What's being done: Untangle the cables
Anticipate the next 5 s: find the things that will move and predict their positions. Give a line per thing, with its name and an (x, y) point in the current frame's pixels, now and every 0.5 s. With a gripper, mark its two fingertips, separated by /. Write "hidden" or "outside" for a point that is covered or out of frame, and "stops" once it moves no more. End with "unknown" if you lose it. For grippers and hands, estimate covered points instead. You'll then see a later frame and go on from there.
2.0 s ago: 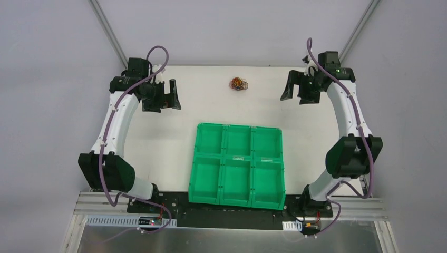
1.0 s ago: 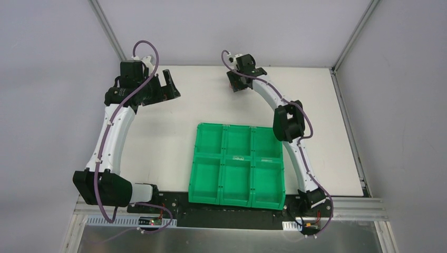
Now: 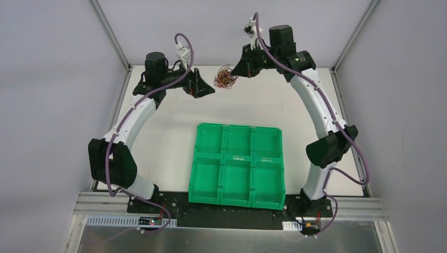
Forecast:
red cable: (224, 78) (227, 86) (211, 83) (182, 87) (155, 104) (181, 81) (217, 66) (226, 60) (233, 59) (229, 69) (226, 76)
orange cable: (224, 79) (228, 87) (218, 84) (188, 89) (162, 105) (186, 90) (223, 79) (233, 74) (239, 72) (241, 83) (238, 88)
orange cable: (224, 79) (229, 86) (220, 83) (192, 89) (164, 105) (187, 91) (224, 82) (235, 78) (241, 77) (243, 86) (241, 91)
dark brown cable: (226, 78) (231, 85) (236, 80) (236, 90) (206, 107) (194, 108) (230, 105) (234, 103) (238, 100) (239, 108) (238, 113)
black cable: (226, 77) (232, 84) (251, 76) (284, 85) (293, 99) (289, 101) (280, 102) stops
dark blue cable: (226, 77) (232, 84) (253, 75) (300, 82) (320, 95) (294, 94) (285, 96) stops
yellow cable: (226, 78) (231, 85) (237, 78) (273, 90) (297, 105) (297, 100) (292, 100) stops
thin white cable: (225, 78) (229, 86) (224, 82) (201, 91) (171, 106) (188, 96) (226, 86) (235, 83) (240, 82) (243, 90) (242, 95)
robot's left gripper: (205, 81)/(214, 89) (222, 88)/(222, 88) (197, 83)/(197, 83) (168, 89)/(168, 89) (145, 101)/(146, 101) (175, 79)/(176, 79) (212, 63)/(212, 63) (219, 59)/(220, 59) (209, 69)/(213, 67) (204, 61)/(212, 62) (212, 72)/(218, 67)
robot's right gripper: (232, 73)/(232, 73) (230, 79)/(230, 79) (284, 67)/(284, 67) (330, 76)/(330, 76) (339, 81)/(339, 81) (294, 72)/(305, 74) (237, 75)/(247, 73) (224, 78)/(229, 75) (235, 72)/(235, 72) (236, 79)/(236, 79) (235, 83)/(235, 83)

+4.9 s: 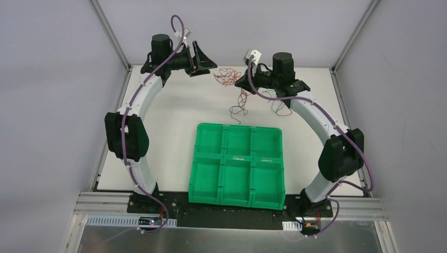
red cable: (226, 76) (227, 79) (226, 80) (203, 58) (169, 42) (180, 43) (215, 48) (218, 45) (183, 26) (175, 42) (201, 87)
orange cable: (238, 87) (239, 90) (238, 90) (230, 75) (171, 63) (178, 67) (220, 75) (230, 76) (262, 98) (271, 103) (269, 85)
orange cable: (241, 91) (242, 93) (241, 93) (242, 83) (278, 101) (278, 113) stops
dark brown cable: (238, 113) (238, 113) (237, 113) (240, 105) (184, 85) (171, 91) (226, 102) (224, 103) (248, 109) (256, 110) (261, 109)
thin white cable: (242, 95) (242, 96) (241, 97) (245, 88) (276, 103) (273, 113) stops
robot's left gripper: (211, 70)/(217, 65) (219, 74)/(224, 69) (222, 73)/(223, 72) (196, 43)/(196, 42) (164, 22)/(165, 22) (176, 24)/(177, 24) (218, 29)/(218, 29) (218, 25)/(219, 25) (181, 12)/(182, 12) (161, 11)/(162, 11) (205, 77)/(205, 77)
robot's right gripper: (235, 84)/(235, 84) (235, 85)/(235, 85) (234, 87)/(234, 87) (253, 92)/(253, 92) (283, 100)/(283, 100) (273, 100)/(282, 92) (225, 72)/(236, 62) (221, 67)/(221, 67) (260, 84)/(260, 84) (266, 91)/(266, 91) (262, 70)/(262, 70)

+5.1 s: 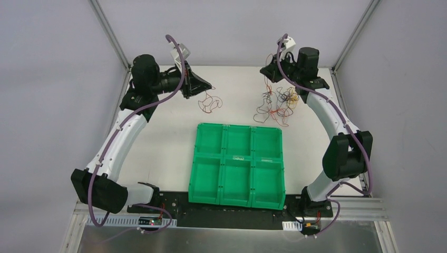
red cable: (210, 102) (210, 124) (211, 145) stops
orange cable: (269, 79) (264, 78) (260, 76) (251, 80) (249, 87) (245, 82) (243, 72) (239, 57) (215, 30) (226, 77) (242, 124)
dark brown cable: (263, 108) (263, 108) (260, 106) (248, 110) (249, 112) (242, 111) (238, 107) (238, 105) (246, 109) (255, 103) (256, 94)
robot's left gripper: (211, 84)/(211, 84) (216, 109)/(216, 110) (213, 109)/(221, 118) (229, 70)/(236, 77) (239, 63)/(244, 66) (246, 59)/(246, 60) (244, 49)/(244, 49) (236, 31)/(236, 31) outside (231, 65)/(231, 65) (244, 112)/(244, 113)
robot's right gripper: (260, 70)/(260, 70) (255, 70)/(255, 70) (249, 70)/(249, 70) (241, 75)/(241, 75) (236, 84)/(236, 84) (232, 86)/(234, 82) (232, 93)/(242, 83) (236, 92)/(237, 91) (250, 98)/(250, 98) (258, 91)/(258, 91) (258, 85)/(258, 85)

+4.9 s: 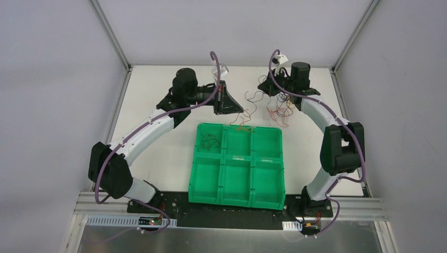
orange cable: (242, 121) (238, 142) (237, 150) stops
orange cable: (278, 115) (278, 115) (278, 115) (278, 115) (278, 115) (278, 115) (278, 115) (278, 115) (278, 115) (274, 117) (268, 112)
dark brown cable: (256, 94) (260, 98) (269, 111) (268, 138) (268, 144) stops
black cable: (280, 103) (280, 103) (280, 103) (280, 103) (280, 103) (280, 103) (280, 103) (280, 103) (280, 103) (272, 101) (257, 78)
dark blue cable: (285, 96) (285, 96) (285, 96) (285, 96) (285, 96) (285, 96) (285, 96) (285, 96) (285, 96) (277, 94) (262, 65)
yellow cable: (292, 98) (292, 98) (292, 98) (292, 98) (292, 98) (292, 98) (292, 98) (292, 98) (292, 98) (283, 94) (268, 63)
robot's left gripper: (244, 109)/(244, 109) (239, 126)/(240, 129) (222, 112)/(230, 121) (216, 110)/(225, 116) (214, 110)/(224, 117) (211, 104)/(221, 110) (207, 102)/(219, 105) (210, 95)/(222, 96) (210, 93)/(222, 95) (212, 90)/(224, 92) (223, 82)/(231, 88)
robot's right gripper: (258, 86)/(258, 86) (261, 80)/(261, 80) (275, 98)/(275, 98) (270, 128)/(272, 126) (270, 120)/(278, 113) (273, 115)/(281, 112) (277, 114)/(286, 112) (278, 101)/(287, 101) (288, 90)/(298, 90) (282, 97)/(282, 97) (267, 64)/(267, 64)

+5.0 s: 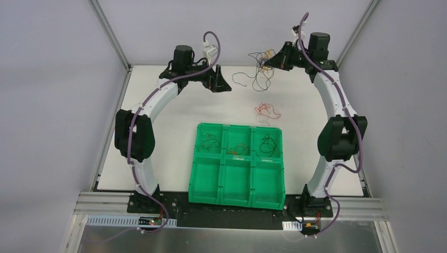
orange cable: (267, 111) (268, 108) (268, 108) (268, 108) (261, 102) (252, 106) (254, 96) (250, 99) (253, 101) (252, 102) (250, 113)
black cable: (256, 76) (259, 76) (286, 81) (288, 99) stops
dark blue cable: (261, 62) (263, 63) (288, 70) (288, 90) (288, 94) stops
yellow cable: (267, 60) (270, 60) (295, 70) (295, 93) stops
thin white cable: (265, 117) (264, 115) (264, 115) (264, 115) (262, 107) (255, 107) (256, 94) (253, 94) (257, 97) (258, 96) (257, 99)
robot's left gripper: (224, 81)/(232, 88) (236, 87)/(242, 99) (254, 101)/(259, 113) (259, 111)/(259, 111) (255, 98)/(255, 99) (244, 104)/(246, 105) (230, 87)/(238, 97) (242, 88)/(248, 99) (251, 83)/(255, 92) (247, 82)/(252, 93) (256, 87)/(258, 96)
robot's right gripper: (266, 64)/(266, 64) (268, 64)/(268, 64) (296, 72)/(296, 72) (285, 91)/(296, 94) (257, 101)/(266, 106) (256, 101)/(256, 101) (259, 84)/(259, 84) (258, 85)/(258, 85) (257, 88)/(257, 88) (259, 86)/(259, 86) (255, 88)/(255, 88)

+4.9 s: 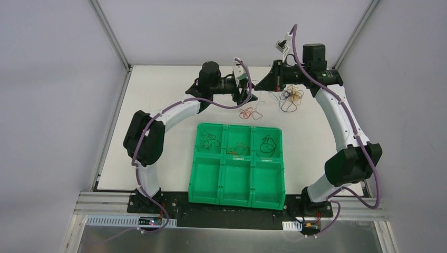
orange cable: (250, 113) (249, 113) (247, 113) (253, 97) (251, 105) (248, 101) (242, 103) (223, 109) (201, 113) (231, 111) (239, 135)
thin white cable: (257, 100) (255, 93) (254, 89) (256, 84) (254, 86) (256, 85) (261, 79) (277, 71) (344, 46) (327, 69) (310, 78)
robot's left gripper: (255, 86)/(258, 97) (238, 88)/(244, 102) (224, 93)/(228, 109) (234, 99)/(236, 118) (237, 104)/(238, 105) (241, 97)/(243, 112) (245, 101)/(245, 101) (217, 108)/(218, 109) (197, 110)/(197, 110) (223, 94)/(223, 95) (241, 137)/(241, 137)
robot's right gripper: (255, 88)/(255, 88) (257, 83)/(257, 83) (257, 80)/(257, 80) (257, 78)/(257, 78) (255, 76)/(255, 76) (257, 74)/(257, 74) (269, 71)/(269, 71) (321, 44)/(321, 44) (355, 33)/(355, 33) (342, 46)/(342, 46) (317, 63)/(317, 63)

